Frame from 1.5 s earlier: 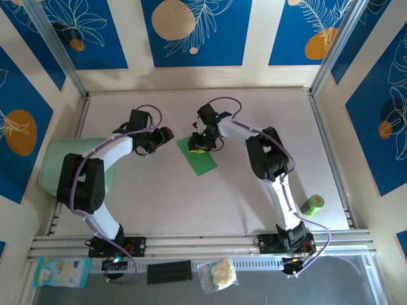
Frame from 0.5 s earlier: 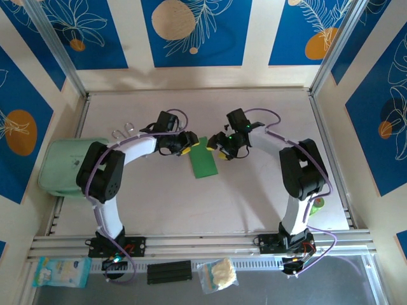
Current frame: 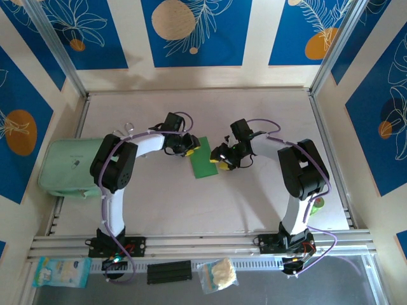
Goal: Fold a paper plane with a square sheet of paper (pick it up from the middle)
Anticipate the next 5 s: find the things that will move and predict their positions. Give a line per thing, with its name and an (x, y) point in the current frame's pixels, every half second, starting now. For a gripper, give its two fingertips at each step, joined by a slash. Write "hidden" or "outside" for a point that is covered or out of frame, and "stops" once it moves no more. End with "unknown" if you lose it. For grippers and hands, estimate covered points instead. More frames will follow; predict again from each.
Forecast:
robot's right gripper: (212, 161)/(220, 166) (213, 165)/(221, 169) (211, 168)/(218, 171) (212, 166)/(216, 168) (215, 168)/(215, 168) (216, 174)/(216, 174) (208, 167)/(208, 167) (200, 164)/(200, 164) stops

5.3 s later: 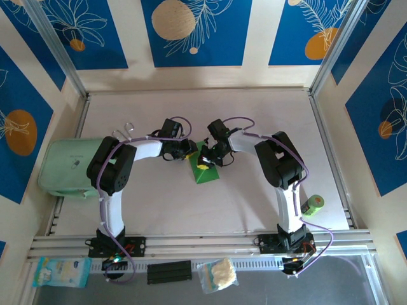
robot's left gripper: (193, 154)/(197, 151) (193, 154)/(197, 151) (193, 154)/(197, 151) (191, 153)/(195, 150) (178, 142)/(183, 138) (185, 156)/(188, 154) (194, 162)/(195, 161) (193, 166)/(193, 166) (193, 167)/(193, 167) (193, 167)/(193, 167) (196, 162)/(196, 161)

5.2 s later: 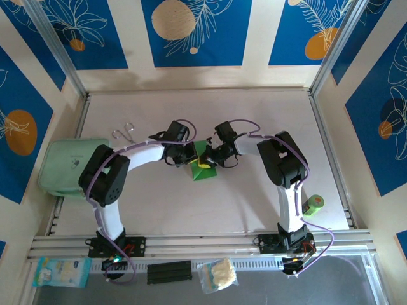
robot's left gripper: (196, 159)/(197, 159) (199, 168)/(199, 168) (199, 173)/(200, 173) (198, 176)/(198, 175) (192, 180)/(192, 180) (196, 174)/(196, 174) stops
robot's right gripper: (201, 165)/(201, 165) (200, 163)/(200, 163) (200, 163)/(200, 163) (200, 163)/(201, 163) (201, 163)/(201, 163) (201, 163)/(201, 163) (202, 160)/(202, 160) (200, 166)/(200, 166) (200, 169)/(200, 169) (203, 164)/(203, 164) (210, 158)/(210, 158)

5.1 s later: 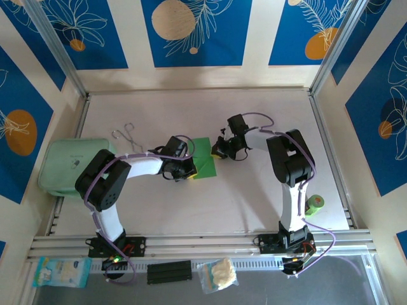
robot's left gripper: (195, 175)/(195, 175) (195, 175)/(195, 175) (195, 175)/(195, 175) (199, 170)/(199, 170) (202, 170)/(203, 170) (198, 175)/(198, 174) (188, 184)/(188, 184) (198, 164)/(199, 164) (196, 162)/(196, 162) stops
robot's right gripper: (213, 155)/(213, 155) (208, 150)/(208, 150) (203, 162)/(204, 162) (204, 163)/(204, 163) (204, 163)/(204, 163) (204, 164)/(204, 164) (204, 164)/(204, 164) (203, 156)/(206, 157) (209, 155)/(214, 159) (208, 161)/(214, 166) (205, 161)/(210, 165)

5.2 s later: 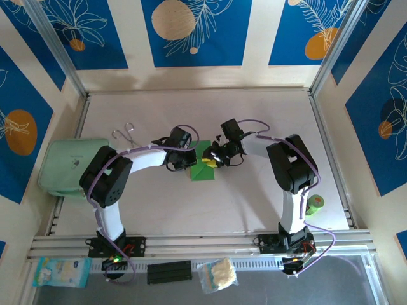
green folded paper: (202, 161) (202, 161) (201, 161) (201, 160) (201, 159) (201, 153) (197, 140) (197, 138) (194, 139) (189, 142) hidden
robot's left gripper: (194, 163)/(194, 163) (192, 163)/(192, 163) (191, 164)/(191, 164) (191, 165)/(191, 165) (190, 164)/(191, 164) (178, 157)/(188, 150) (192, 151)/(198, 140) (195, 147)/(198, 142) (194, 147)/(195, 147) (185, 147)/(186, 146) (168, 142)/(170, 143)
robot's right gripper: (204, 160)/(208, 164) (205, 160)/(209, 163) (207, 161)/(211, 164) (203, 161)/(207, 164) (202, 161)/(203, 161) (205, 149)/(205, 149) (201, 138)/(201, 138) (202, 135)/(202, 136) (206, 138)/(209, 143) (219, 136)/(223, 141) (225, 136)/(231, 142)

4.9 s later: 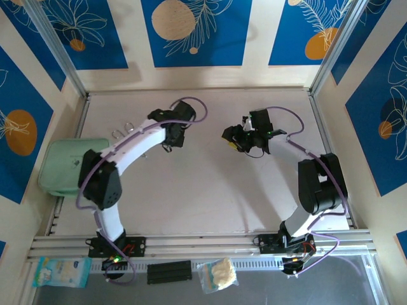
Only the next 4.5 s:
green folded paper: hidden hidden (181, 153) (181, 153) (185, 155) (202, 158) stops
robot's left gripper: (169, 140)/(170, 140) (175, 153)/(179, 156) (181, 155)/(196, 156) (148, 157)/(168, 148) (152, 154)/(170, 144) (163, 160)/(181, 150) (181, 172)/(194, 162) (188, 174)/(195, 168) (192, 173)/(197, 168) (194, 171)/(199, 167)
robot's right gripper: (223, 137)/(229, 143) (237, 143)/(244, 150) (226, 144)/(232, 150) (184, 157)/(190, 159) (187, 163)/(193, 164) (206, 162)/(212, 163) stops

